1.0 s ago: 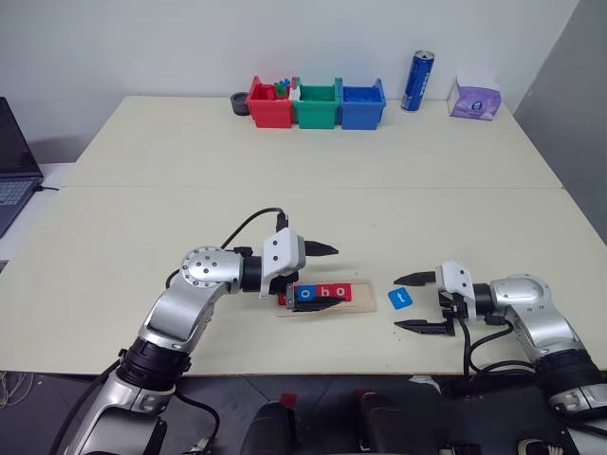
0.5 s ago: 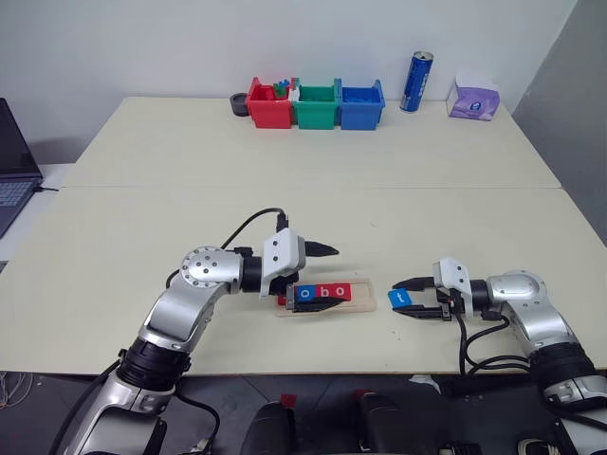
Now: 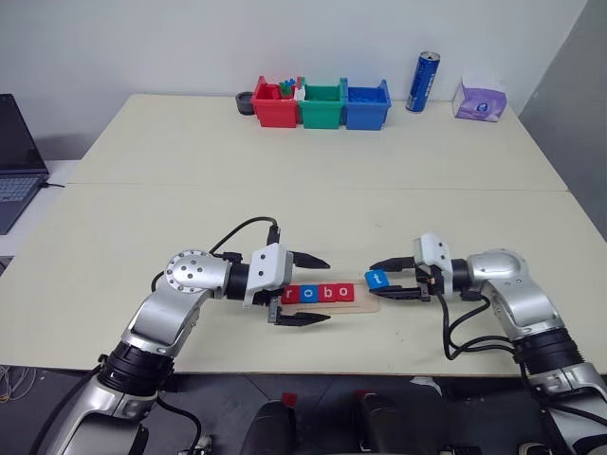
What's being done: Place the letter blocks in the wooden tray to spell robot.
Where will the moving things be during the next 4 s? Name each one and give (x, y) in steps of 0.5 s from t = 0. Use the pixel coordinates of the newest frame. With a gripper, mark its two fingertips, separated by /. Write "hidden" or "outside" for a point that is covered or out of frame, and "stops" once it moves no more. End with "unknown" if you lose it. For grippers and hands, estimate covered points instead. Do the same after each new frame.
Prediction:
blue letter t block: (377, 280) (364, 288) stops
left gripper: (331, 266)/(331, 317) (325, 268)/(327, 318) (325, 265)/(327, 316) (328, 264)/(330, 314) (328, 263)/(331, 312) (328, 264)/(331, 312) (328, 264)/(330, 313) (328, 264)/(331, 314) (313, 259)/(318, 306)
right gripper: (369, 268)/(369, 291) (358, 276)/(357, 299) (358, 278)/(358, 300) (359, 264)/(357, 302) (371, 288)/(368, 306) (361, 300)/(360, 305) (353, 301)/(353, 304) (353, 297)/(353, 300) (372, 282)/(371, 288)

